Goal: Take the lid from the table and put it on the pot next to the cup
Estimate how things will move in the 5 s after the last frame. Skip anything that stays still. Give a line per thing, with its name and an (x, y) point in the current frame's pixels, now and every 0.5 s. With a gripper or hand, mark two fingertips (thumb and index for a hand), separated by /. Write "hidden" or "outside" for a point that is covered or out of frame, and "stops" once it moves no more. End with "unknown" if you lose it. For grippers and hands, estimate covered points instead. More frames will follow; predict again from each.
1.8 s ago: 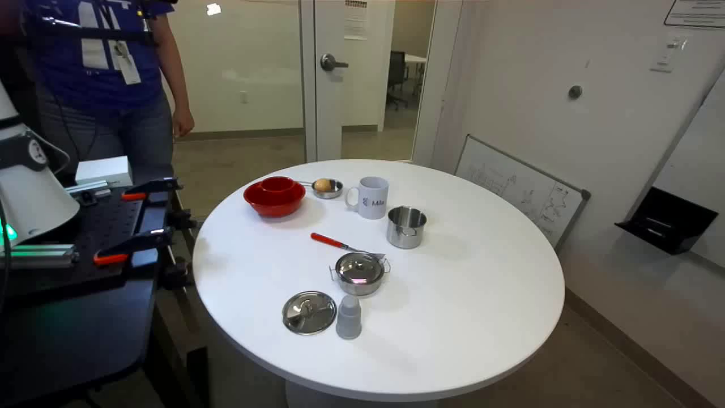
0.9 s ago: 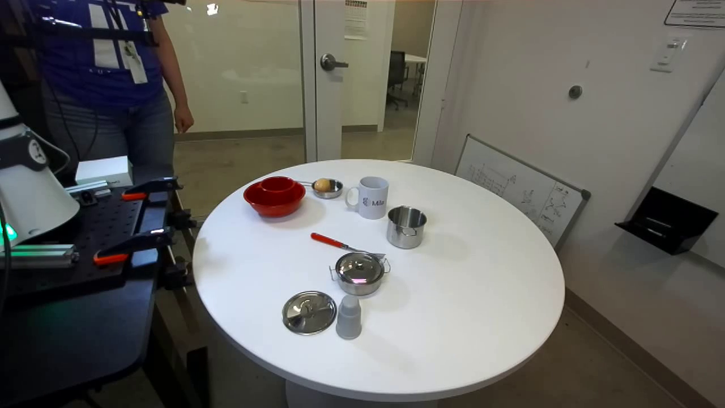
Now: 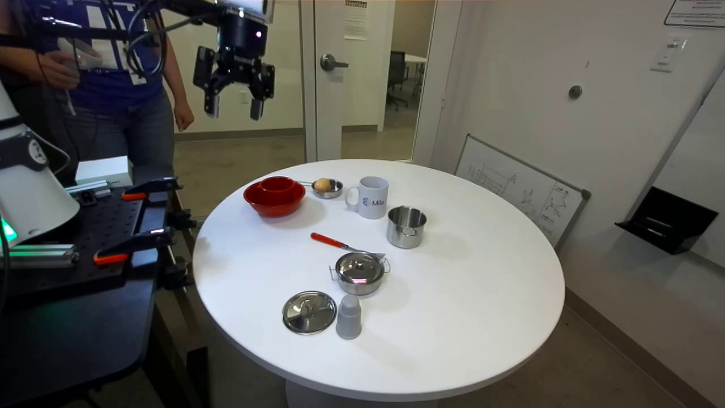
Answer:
human hand on the left: (82, 53)/(99, 58) outside outside (63, 7)/(75, 11) (50, 6)/(62, 12) outside (25, 2)/(34, 10) (23, 3)/(34, 11) (23, 4)/(34, 13) stops
gripper: (216, 116)/(255, 118) (215, 167)/(262, 170) (217, 165)/(263, 168) (235, 208)/(283, 207) (264, 255)/(309, 247) (268, 264)/(312, 254) (264, 278)/(311, 269) (278, 299)/(325, 285) (284, 308)/(329, 293) (285, 313)/(329, 298) (291, 322)/(324, 311)

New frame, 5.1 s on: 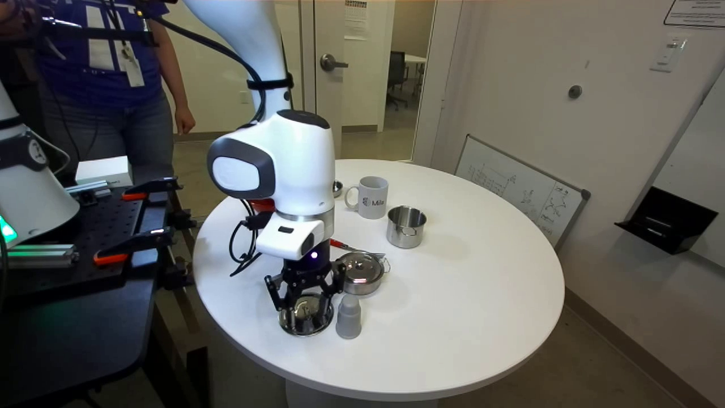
round steel lid: (307, 314) (308, 315) (308, 316) (317, 298) (326, 279) (347, 258) (374, 241) (384, 238) (392, 230) (400, 222) (405, 216)
gripper: (294, 322)/(324, 312) (310, 321)/(315, 319) (310, 321)/(315, 319) (311, 309)/(317, 307) (325, 285)/(330, 284) (350, 262)/(354, 260) (384, 243)/(387, 241) (389, 242)/(392, 240) (392, 237)/(395, 234) (405, 223)/(407, 221) (411, 217)/(412, 215)

